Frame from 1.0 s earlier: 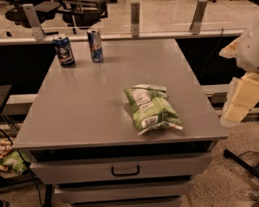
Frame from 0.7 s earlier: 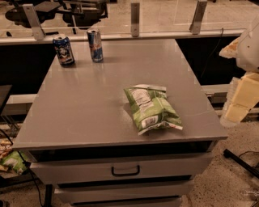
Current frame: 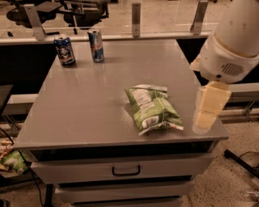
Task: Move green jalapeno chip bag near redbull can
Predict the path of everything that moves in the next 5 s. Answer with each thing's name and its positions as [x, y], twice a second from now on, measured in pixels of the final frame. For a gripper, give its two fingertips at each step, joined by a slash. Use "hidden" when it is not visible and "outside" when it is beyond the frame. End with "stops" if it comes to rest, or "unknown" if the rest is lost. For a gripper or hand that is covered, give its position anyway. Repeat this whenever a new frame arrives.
green jalapeno chip bag: [152, 108] [152, 108] [152, 108] [152, 108] [152, 108] [150, 108] [144, 101] [129, 90] [117, 79] [119, 71] [121, 67]
robot gripper: [199, 131]/[191, 67] [177, 137]/[173, 79] [167, 139]/[166, 85] [161, 138]/[162, 89] [157, 132]/[159, 91] [153, 124]/[155, 103] [146, 113]/[147, 104] [131, 100]/[132, 92] [119, 88]/[121, 81] [120, 79]/[121, 72] [121, 74]/[122, 68]

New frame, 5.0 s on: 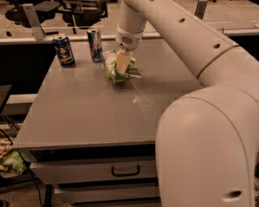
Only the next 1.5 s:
green jalapeno chip bag: [121, 67] [120, 66] [117, 68] [115, 69]
robot gripper: [121, 74]/[122, 68] [119, 73]/[121, 67] [116, 76]/[120, 63] [113, 79]/[120, 59]

